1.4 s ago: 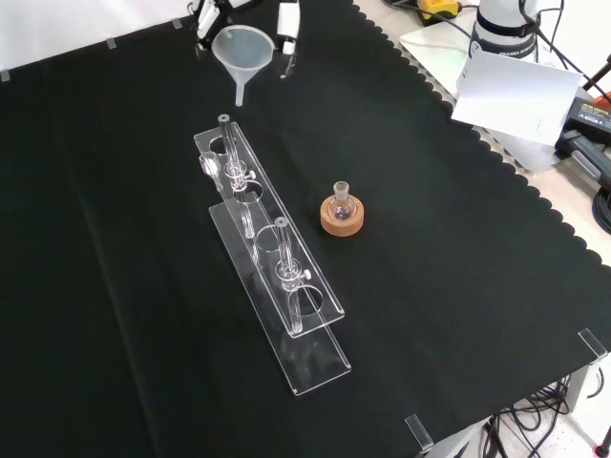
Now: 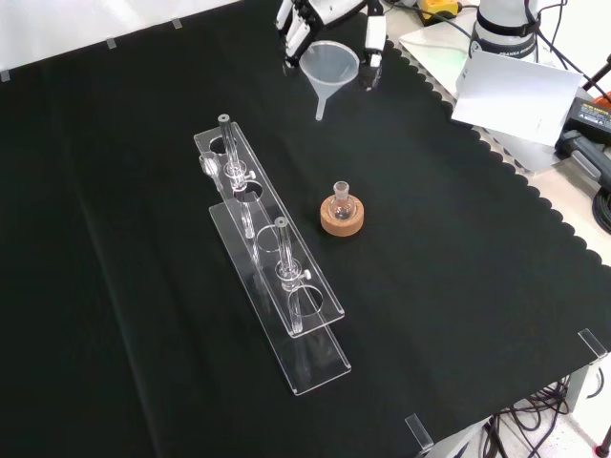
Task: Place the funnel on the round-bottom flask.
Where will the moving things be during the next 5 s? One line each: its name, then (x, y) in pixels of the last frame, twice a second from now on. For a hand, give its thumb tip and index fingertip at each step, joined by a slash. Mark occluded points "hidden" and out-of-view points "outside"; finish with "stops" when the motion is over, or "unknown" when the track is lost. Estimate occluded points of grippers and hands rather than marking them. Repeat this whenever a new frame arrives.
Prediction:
translucent plastic funnel: (328, 71) (331, 101) (333, 120) (338, 133) (341, 137) (344, 142) (344, 146) (345, 149) (346, 153) (344, 159) (343, 162)
white five-fingered robot hand: (368, 88)/(289, 72) (371, 116)/(292, 102) (370, 135)/(295, 124) (376, 148)/(301, 139) (380, 151)/(304, 143) (382, 155)/(308, 149) (383, 159)/(309, 153) (384, 162)/(309, 156) (385, 166)/(310, 160) (383, 172)/(308, 167) (381, 175)/(307, 170)

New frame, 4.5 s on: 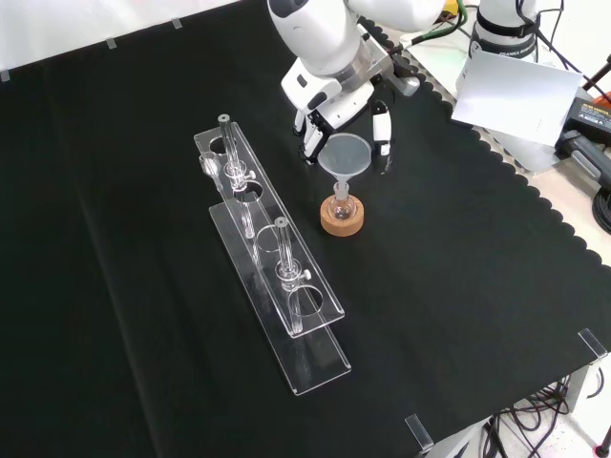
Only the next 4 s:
white five-fingered robot hand: (383, 172)/(308, 167) (381, 175)/(307, 170) (379, 178)/(305, 175) (377, 179)/(304, 177) (384, 179)/(309, 179) (390, 179)/(312, 180) (390, 175)/(304, 174) (390, 171)/(297, 168) (374, 147)/(281, 138)

